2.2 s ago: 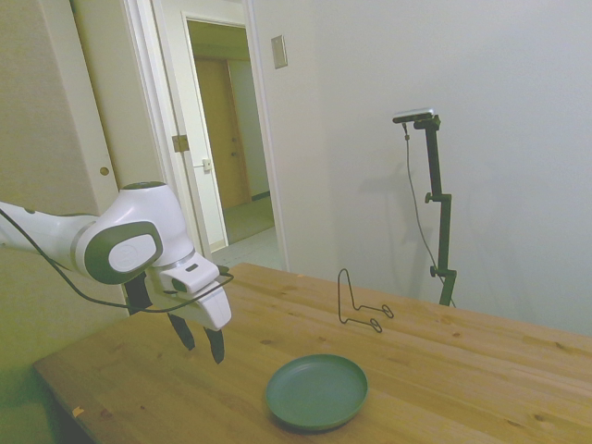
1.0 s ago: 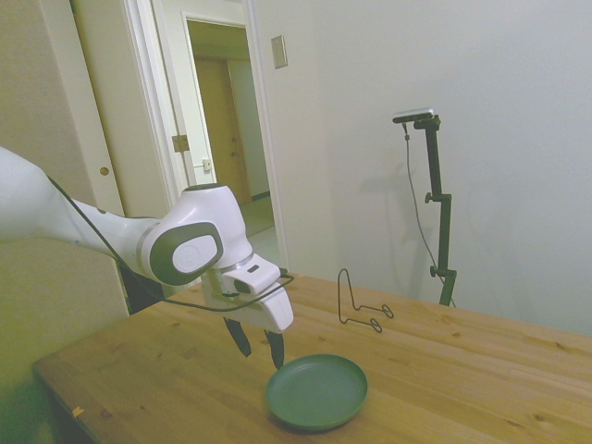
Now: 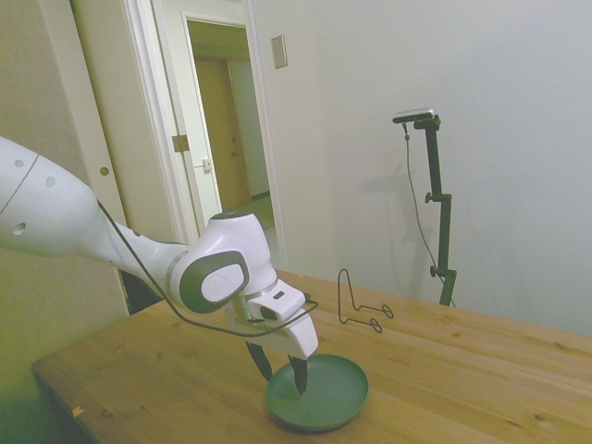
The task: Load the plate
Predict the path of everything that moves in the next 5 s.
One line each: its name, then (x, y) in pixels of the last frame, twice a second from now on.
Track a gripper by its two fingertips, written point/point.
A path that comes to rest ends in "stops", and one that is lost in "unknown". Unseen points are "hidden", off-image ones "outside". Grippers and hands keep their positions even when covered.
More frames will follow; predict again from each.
green plate: (317, 392) (317, 392) (319, 393) (321, 394) (322, 394) (323, 394) (324, 394) (327, 395) (330, 396) (331, 389) (327, 361)
gripper: (301, 387)/(271, 375) (302, 386)/(272, 375) (310, 381)/(278, 378) (313, 384)/(281, 384) (314, 381)/(283, 384) (314, 379)/(283, 384) (304, 380)/(282, 384) (295, 382)/(285, 384) (290, 383)/(290, 383) (290, 365)/(290, 365) (290, 333)/(290, 333)

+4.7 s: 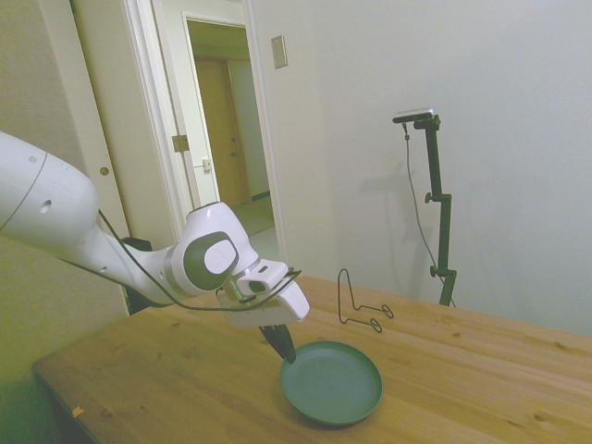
green plate: (331, 383) (325, 346) (317, 332) (308, 320) (298, 308) (297, 299) (305, 299) (315, 298) (327, 293) (339, 290) (347, 285)
gripper: (291, 356)/(291, 356) (288, 317)/(288, 317) (284, 297)/(284, 297) (278, 286)/(278, 286) (274, 272)/(274, 272) (273, 267)/(273, 267) (282, 258)/(282, 258) (293, 258)/(293, 258) (308, 255)/(308, 255) (320, 254)/(320, 254) (325, 250)/(325, 250)

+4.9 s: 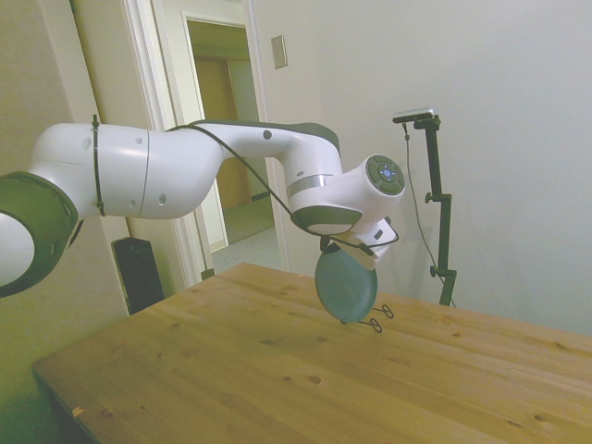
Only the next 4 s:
gripper: (324, 250)/(324, 250) (331, 249)/(331, 249) (333, 248)/(333, 248) (330, 246)/(330, 246) (334, 247)/(334, 247) (335, 251)/(335, 251) (335, 251)/(335, 251) (339, 252)/(332, 245) (337, 230)/(315, 219)

